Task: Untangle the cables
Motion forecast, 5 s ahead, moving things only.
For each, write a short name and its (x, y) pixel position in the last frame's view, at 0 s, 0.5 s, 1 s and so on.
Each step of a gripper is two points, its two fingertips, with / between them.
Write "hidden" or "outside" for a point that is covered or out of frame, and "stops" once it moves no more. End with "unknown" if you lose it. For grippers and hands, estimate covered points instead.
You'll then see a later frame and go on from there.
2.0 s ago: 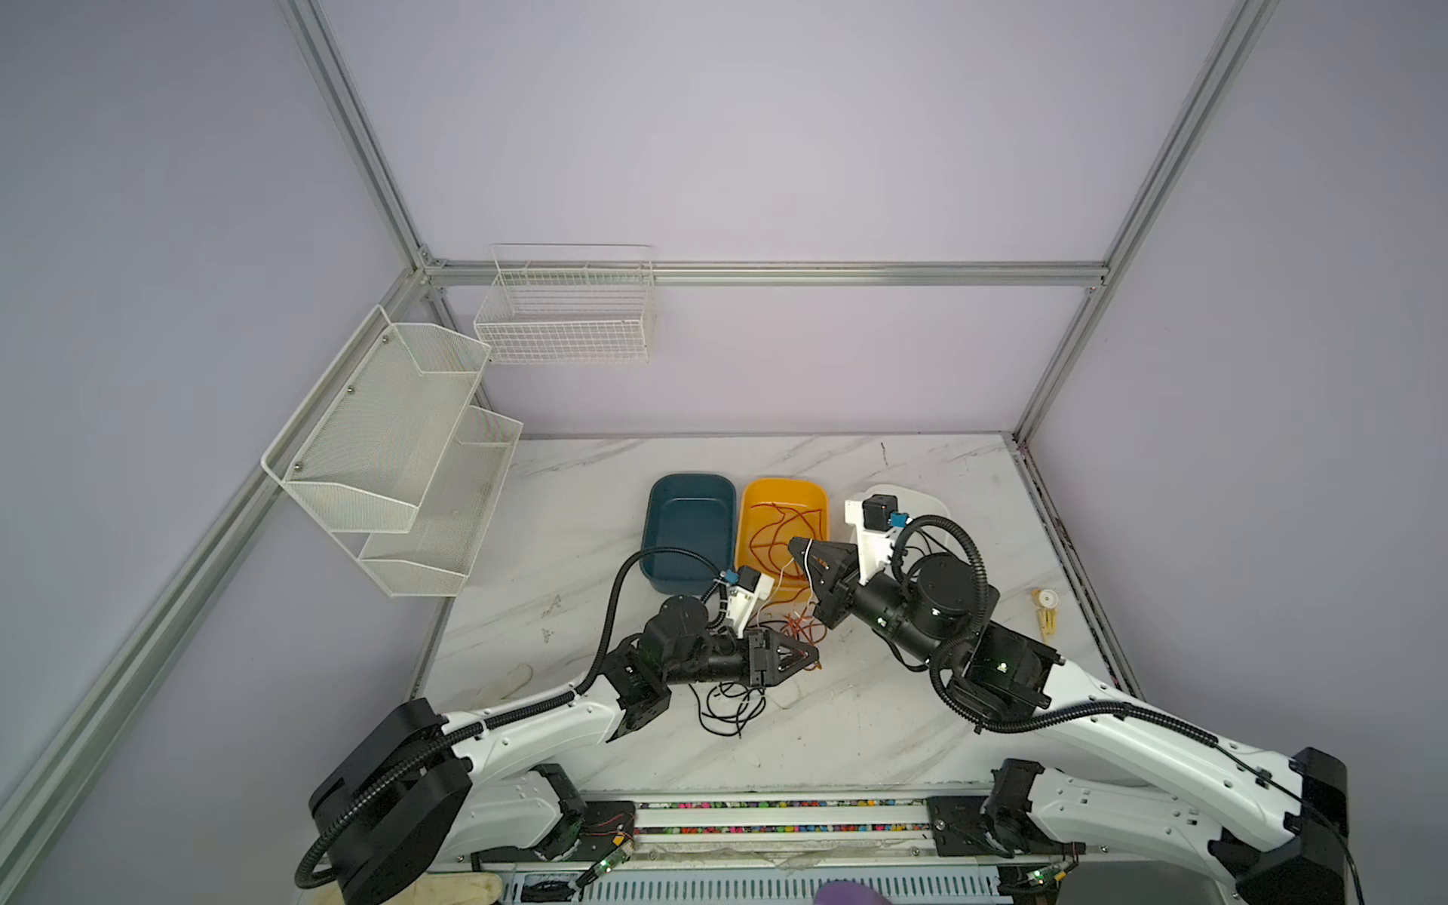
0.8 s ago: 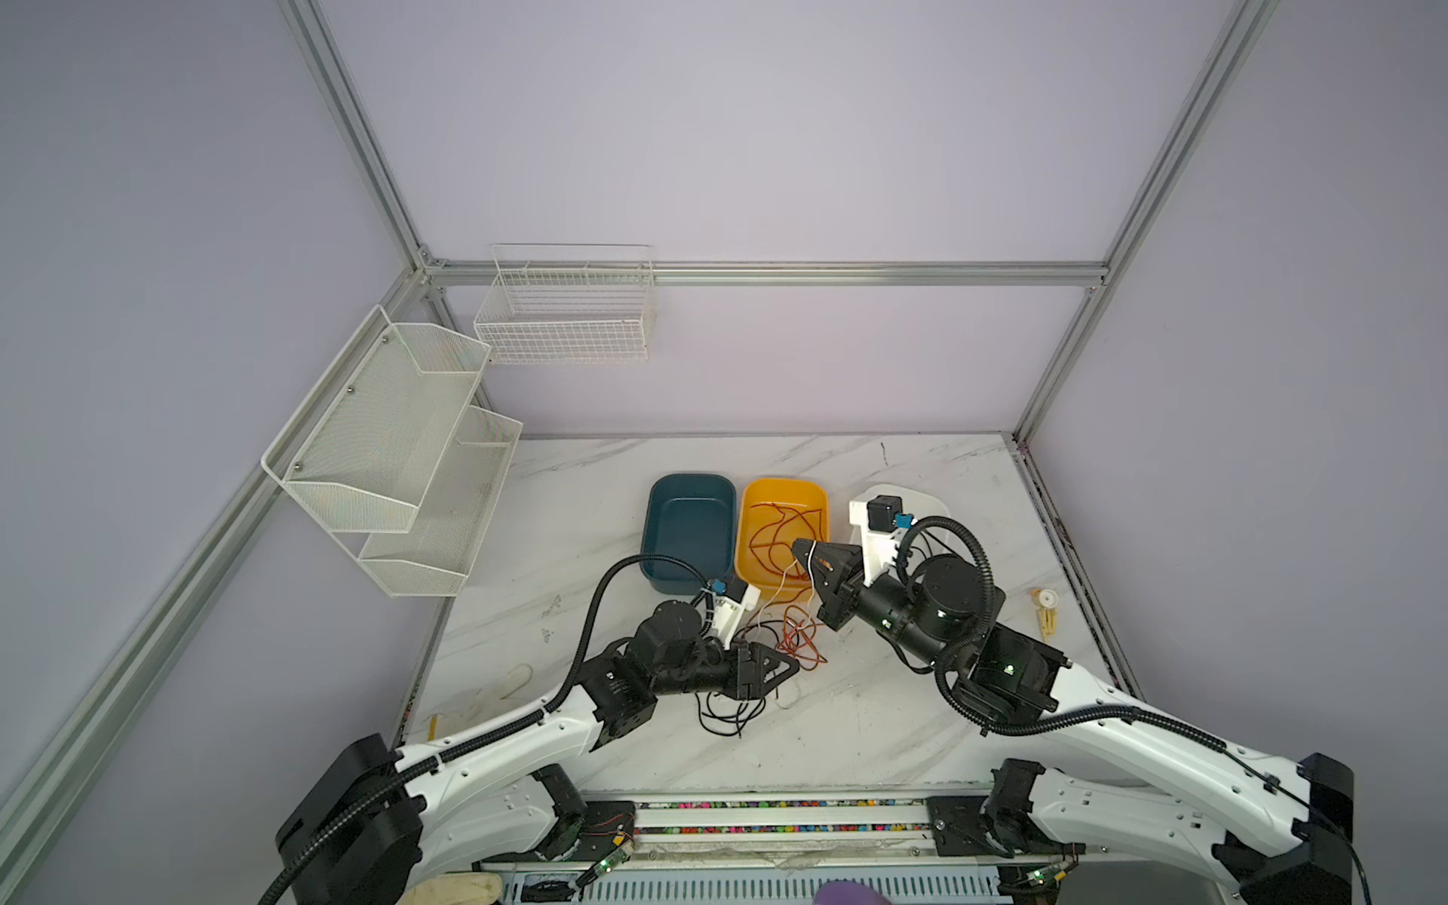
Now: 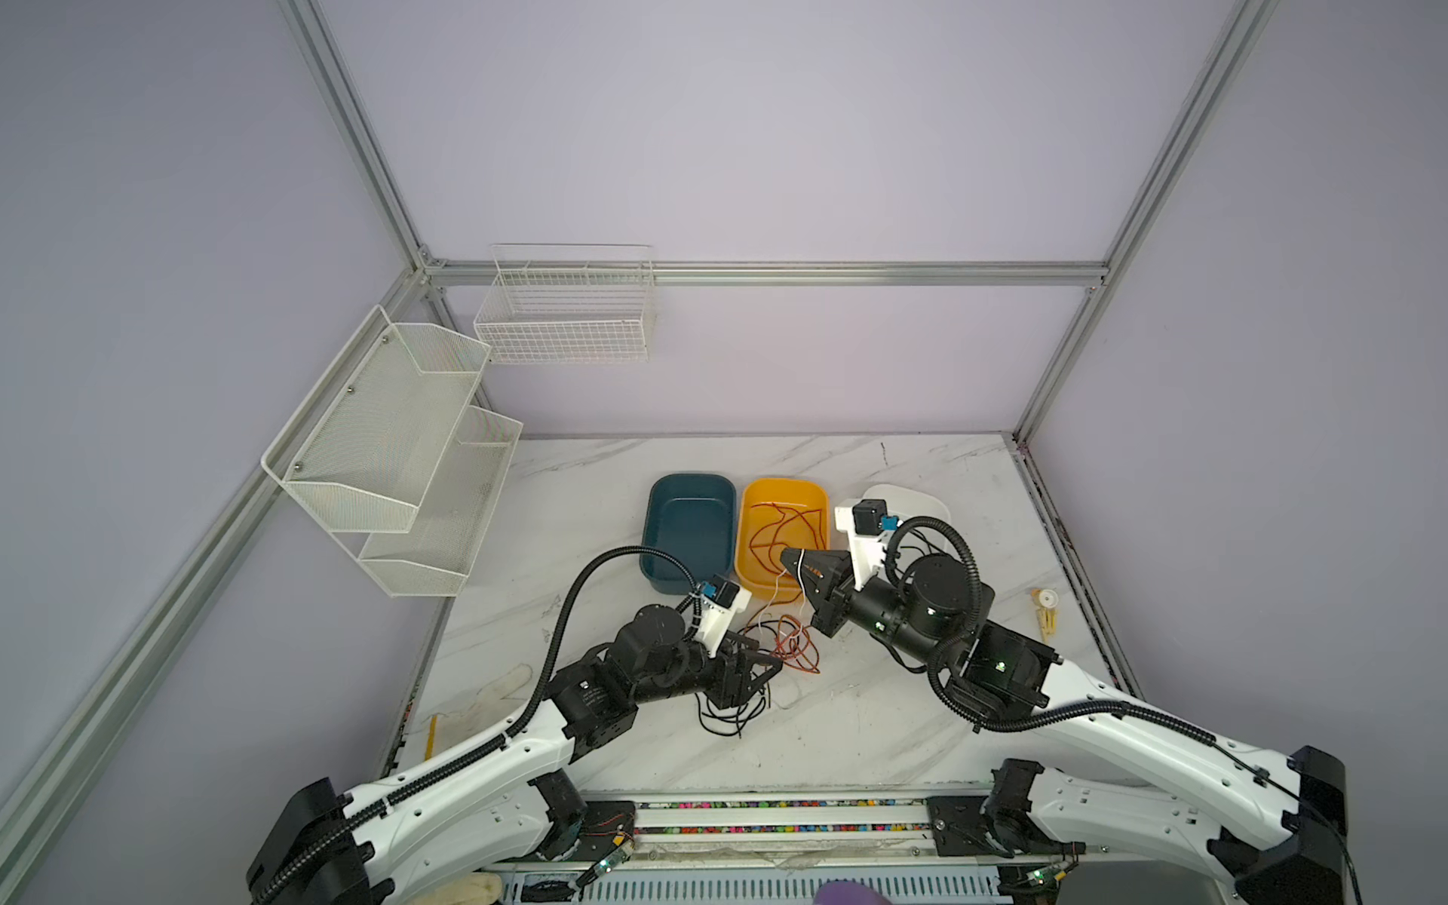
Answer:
red cable: (781, 640) (781, 640) (779, 642) (772, 645) (755, 646) (735, 645) (662, 625) (617, 612) (684, 589) (760, 549) (779, 537)
white cable: (776, 627) (774, 629) (774, 629) (775, 625) (776, 623) (776, 624) (789, 619) (803, 618) (821, 611) (854, 606) (874, 606)
dark red cable: (787, 643) (787, 643) (787, 643) (787, 643) (787, 642) (787, 640) (793, 634) (799, 628) (801, 626) (817, 626) (826, 627)
robot's left gripper: (760, 647)/(781, 665) (772, 645)/(787, 659) (773, 649)/(783, 658) (769, 652)/(770, 653) (762, 658)/(763, 659) (724, 646)/(725, 647) (629, 609)/(630, 610) (568, 595)/(570, 596) (671, 555)/(673, 556) (749, 496)/(750, 497) (789, 476)/(790, 477)
robot's right gripper: (781, 557)/(783, 556) (775, 563)/(776, 562) (774, 564)/(776, 563) (787, 551)/(788, 550) (789, 549)/(790, 548) (793, 555)/(795, 555) (826, 561)/(828, 561) (843, 569)/(845, 569) (851, 539)/(853, 538) (875, 535)/(877, 535) (875, 547)/(876, 546)

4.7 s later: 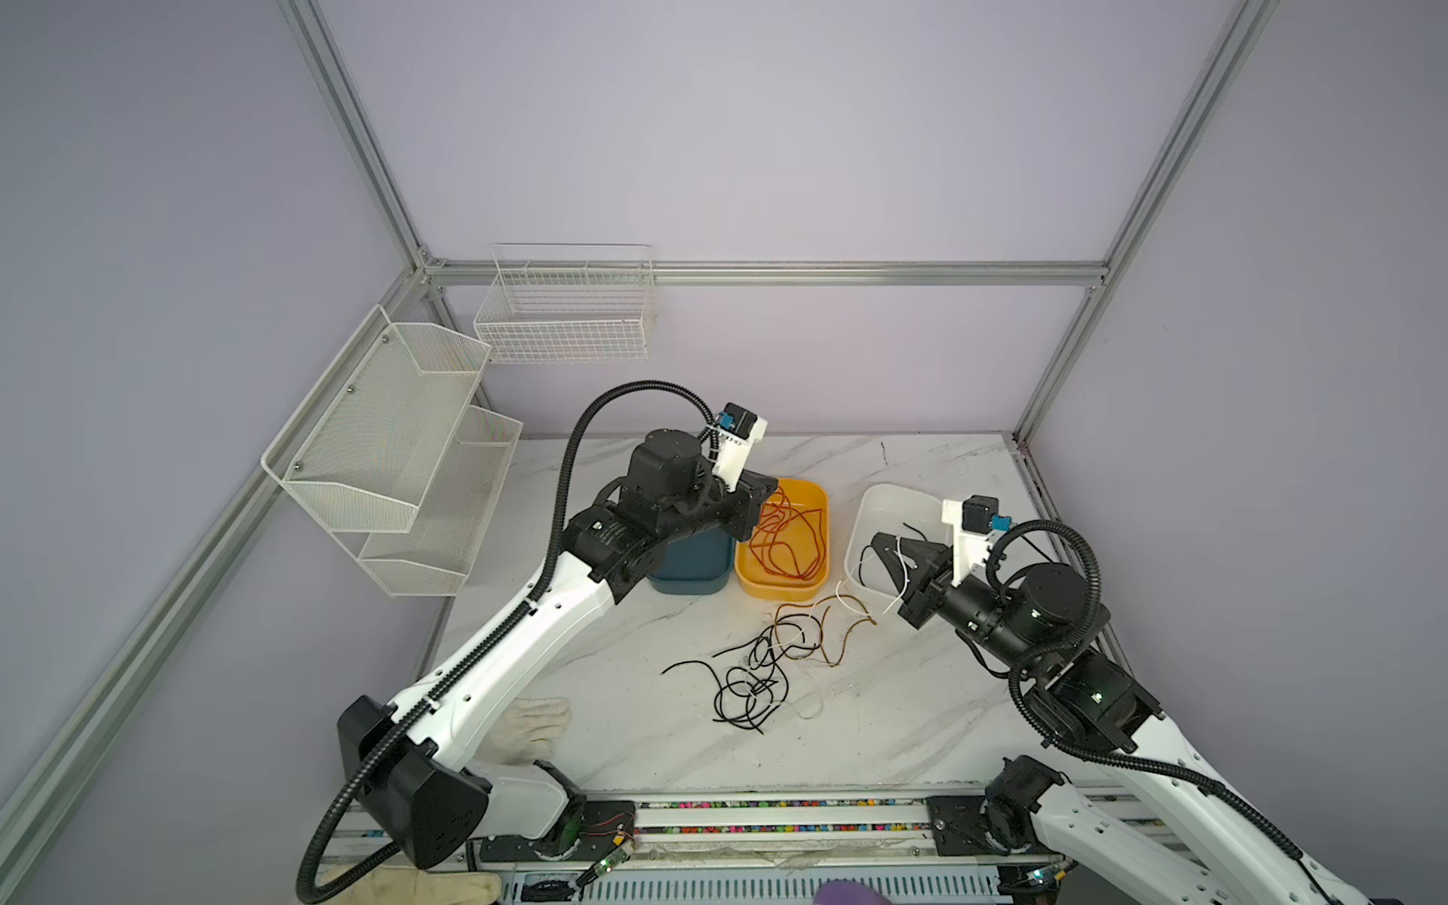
white cable: (869, 606) (877, 605) (885, 604) (885, 604) (885, 604) (885, 603) (890, 599) (892, 597) (876, 582) (819, 544) (741, 505)
robot's left gripper: (774, 482)/(776, 483) (793, 484)/(794, 485) (798, 504)/(799, 504) (800, 524)/(801, 524) (796, 528)/(801, 529) (788, 522)/(805, 529) (777, 481)/(803, 491) (730, 580)/(758, 588) (735, 621)/(764, 632) (643, 607)/(700, 617) (565, 594)/(636, 595)
robot's right gripper: (874, 540)/(875, 540) (880, 547)/(881, 546) (882, 550)/(883, 549) (881, 550)/(883, 549) (882, 550)/(883, 549) (884, 550)/(885, 548) (887, 546)/(888, 545) (890, 530)/(892, 530) (879, 518)/(880, 517) (807, 481)/(808, 481) (722, 453)/(724, 453)

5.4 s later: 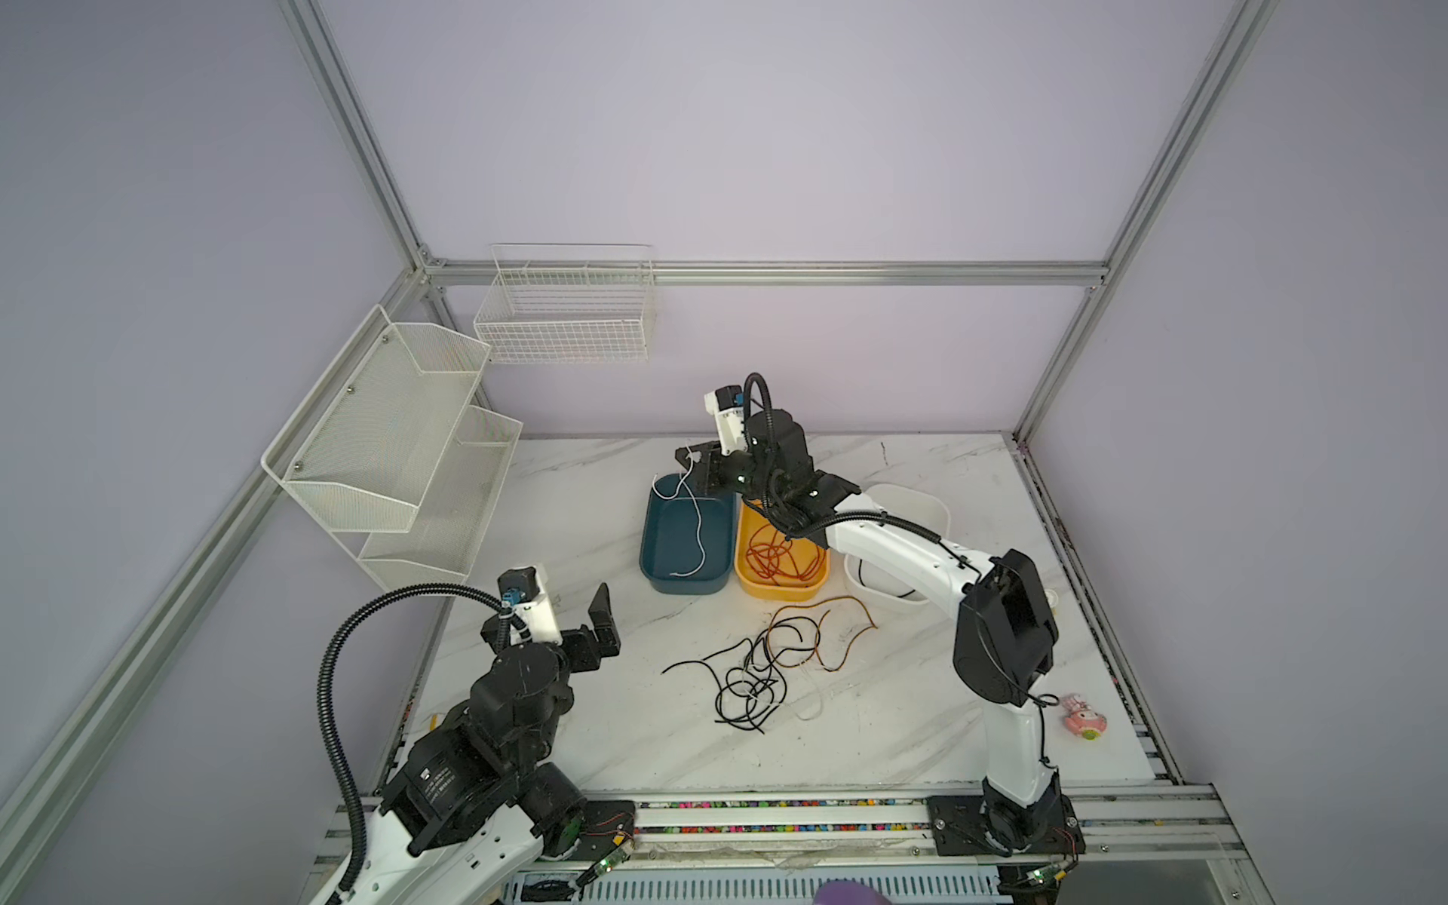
white cable: (683, 509) (691, 517) (696, 525) (686, 536) stops
robot's left gripper: (534, 594)/(607, 587) (538, 590)/(611, 585) (538, 589)/(611, 585) (541, 590)/(614, 587) (548, 589)/(620, 588) (560, 588)/(631, 591) stops
robot's right gripper: (676, 453)/(677, 453) (685, 477)/(686, 477) (699, 497)/(700, 497) (698, 511)/(710, 508) (707, 520)/(732, 513) (726, 598)/(758, 584) (726, 655)/(752, 645) (732, 651)/(759, 641) (736, 657)/(757, 650) (740, 657)/(745, 655) (738, 627)/(740, 626)

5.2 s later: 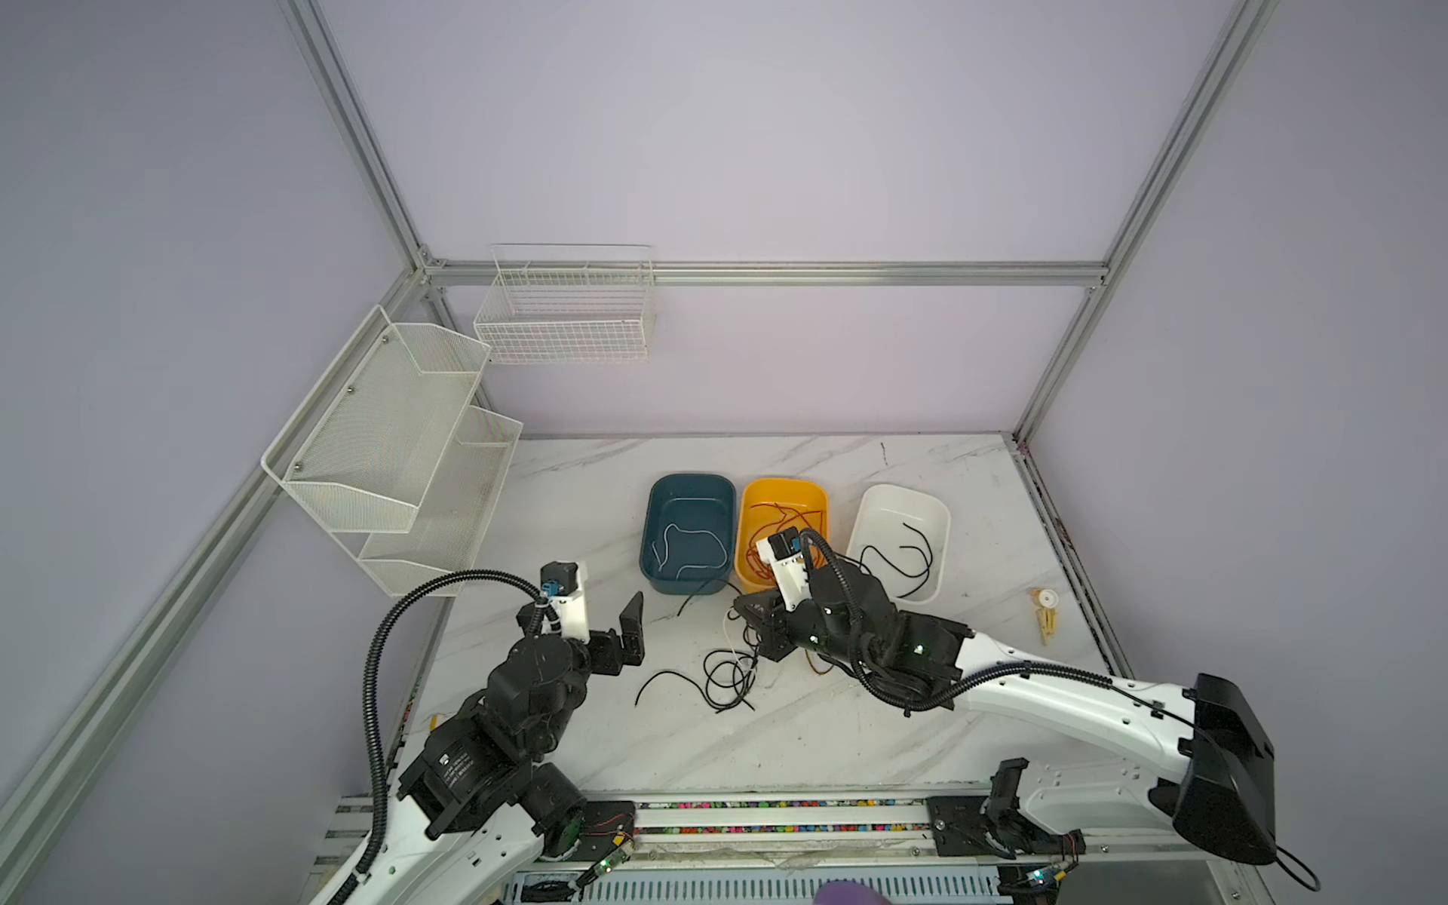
dark red cable: (814, 633) (792, 638) (801, 638) (814, 641) (808, 643) (808, 643) (809, 643) (802, 644) (786, 656) (808, 660) (817, 666)
black cable: (735, 636) (738, 600) (751, 568) (767, 537) (756, 540) (757, 535) (763, 527) (770, 525) (782, 530) stops
black cable: (713, 679) (722, 656) (735, 645) (760, 635) (758, 631) (758, 631) (760, 629) (754, 629) (739, 645) (752, 647) (765, 638)
robot's left gripper: (573, 589)/(642, 595) (604, 594)/(668, 612) (649, 605)/(704, 635) (670, 614)/(719, 649) (708, 630)/(749, 656) (724, 647)/(762, 665) (729, 650)/(759, 662) (746, 655)/(748, 656) (728, 674)/(729, 675) (711, 663)/(743, 680) (737, 657)/(771, 668)
robot's right gripper: (736, 604)/(738, 603) (749, 568)/(751, 567) (768, 525)/(770, 524) (787, 491)/(789, 490) (769, 497)/(771, 495) (774, 489)/(776, 488) (778, 483)/(780, 481) (788, 479)/(790, 478) (825, 481)/(827, 480) (822, 491)/(824, 490) (817, 490)/(819, 489)

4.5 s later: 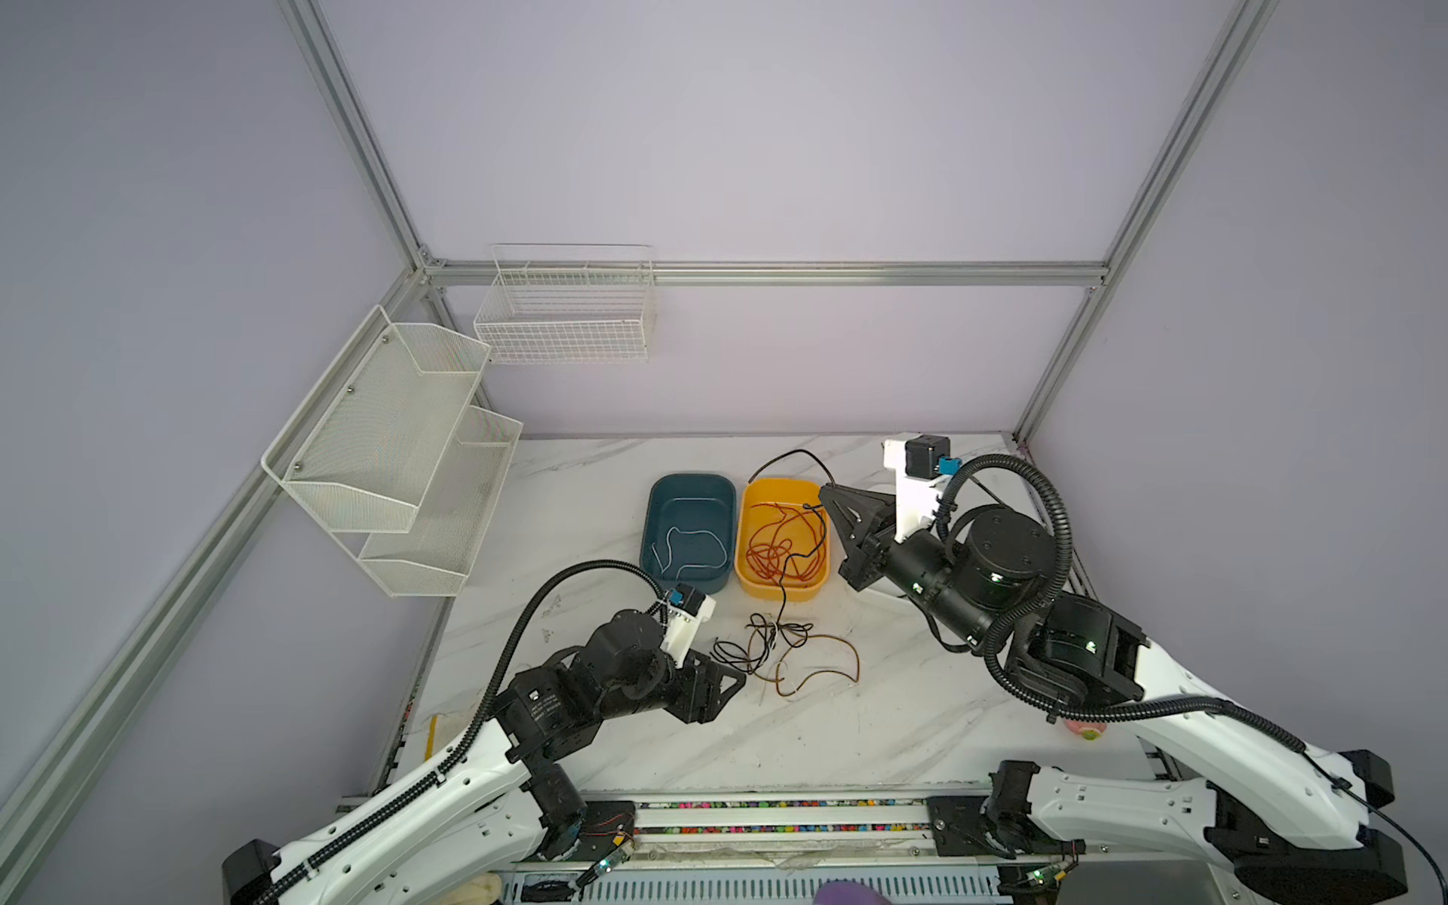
dark red cable: (810, 661) (818, 667) (821, 667) (821, 668) (820, 669) (819, 670) (819, 669) (817, 671) (794, 686) (743, 696) (736, 703)
black cable: (792, 538) (788, 532) (787, 524) (789, 519) (791, 516) (794, 514) (795, 513) (804, 511) (826, 514) (862, 513) (962, 470)
black cable: (753, 647) (765, 637) (780, 639) (783, 639) (783, 638) (783, 636) (783, 635) (785, 636) (769, 649) (719, 654) (717, 656)
robot's left gripper: (712, 663)/(745, 680) (740, 656)/(774, 666) (772, 662)/(809, 666) (772, 666)/(817, 666) (780, 648)/(818, 647) (782, 634)/(814, 633) (788, 626)/(805, 626) (799, 625)/(800, 625) (768, 647)/(769, 647) (711, 647)/(712, 647) (715, 655)/(716, 655)
robot's right gripper: (821, 492)/(824, 491) (816, 490)/(818, 489) (804, 488)/(807, 486) (806, 479)/(808, 478) (807, 476)/(810, 475) (814, 476)/(816, 475) (813, 477)/(815, 476) (822, 472)/(825, 471) (852, 456)/(855, 455) (886, 449)/(889, 450) (968, 409)/(971, 410)

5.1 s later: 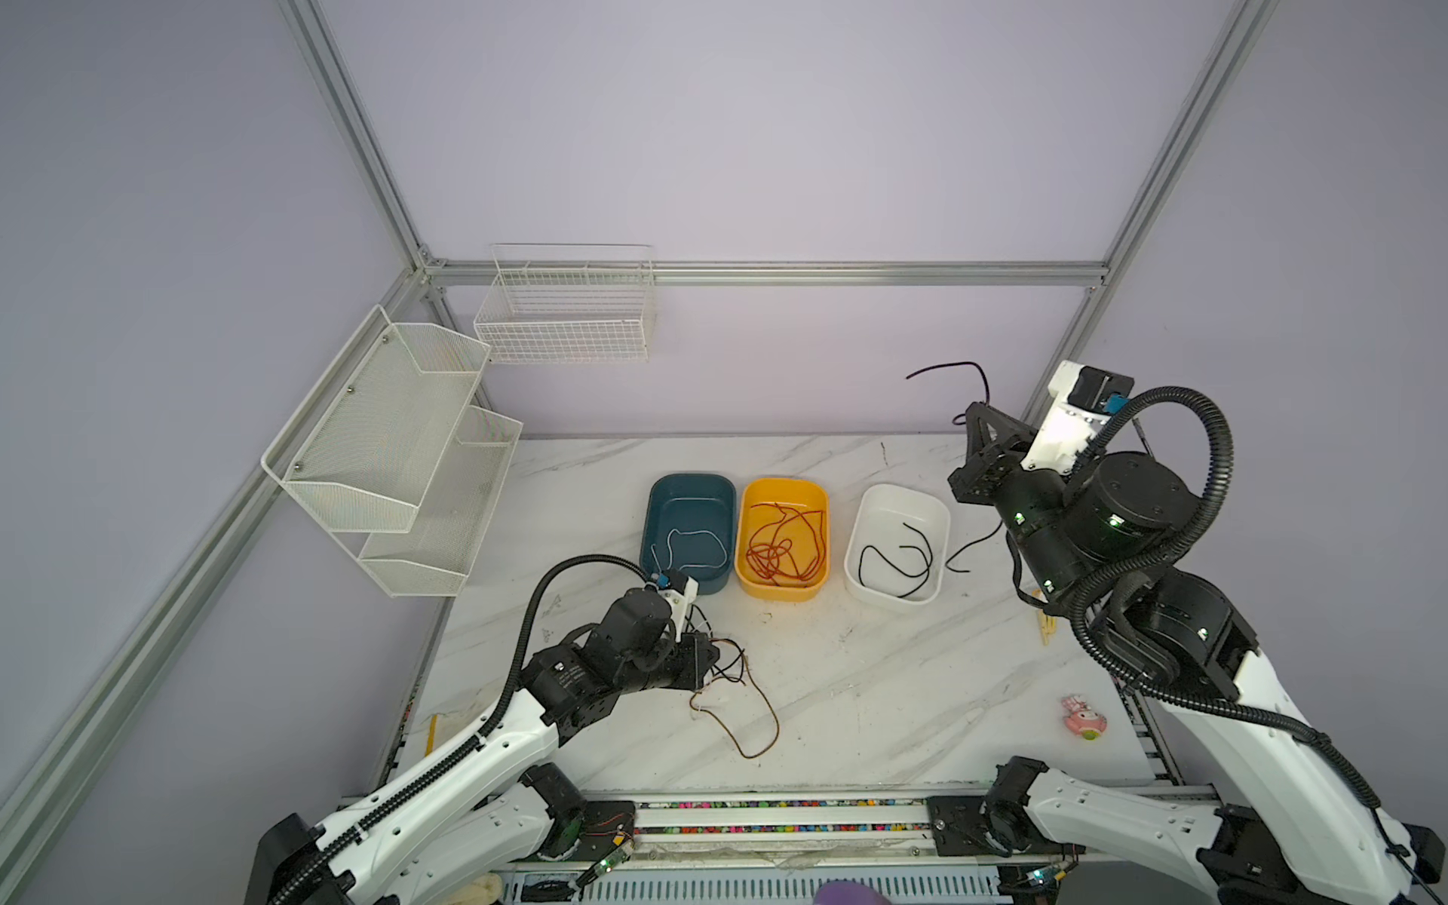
dark red cable: (735, 704) (744, 692) (776, 647) (778, 658) (753, 688) stops
black cable: (975, 464) (921, 482) (932, 471) (916, 471) (930, 459) (957, 459) (961, 468) (962, 466) (941, 485) (917, 512) (901, 540)
black cable: (717, 656) (758, 633) (783, 618) (790, 627) (765, 649) (760, 647) (760, 649) (760, 651) stops
robot's left gripper: (716, 654)/(718, 654) (757, 629)/(758, 629) (779, 608)/(780, 609) (784, 622)/(785, 623) (763, 642)/(764, 643) (755, 640)/(756, 641) (755, 642)/(757, 643) (756, 646)/(757, 647) stops
robot's right gripper: (971, 408)/(974, 408) (961, 405)/(965, 406) (936, 386)/(939, 386) (941, 392)/(944, 392) (965, 385)/(968, 385) (1020, 392)/(1023, 393) (989, 391)/(992, 392) (1002, 395)/(1005, 396) (969, 402)/(972, 403) (940, 451)/(942, 452) (906, 500)/(909, 501)

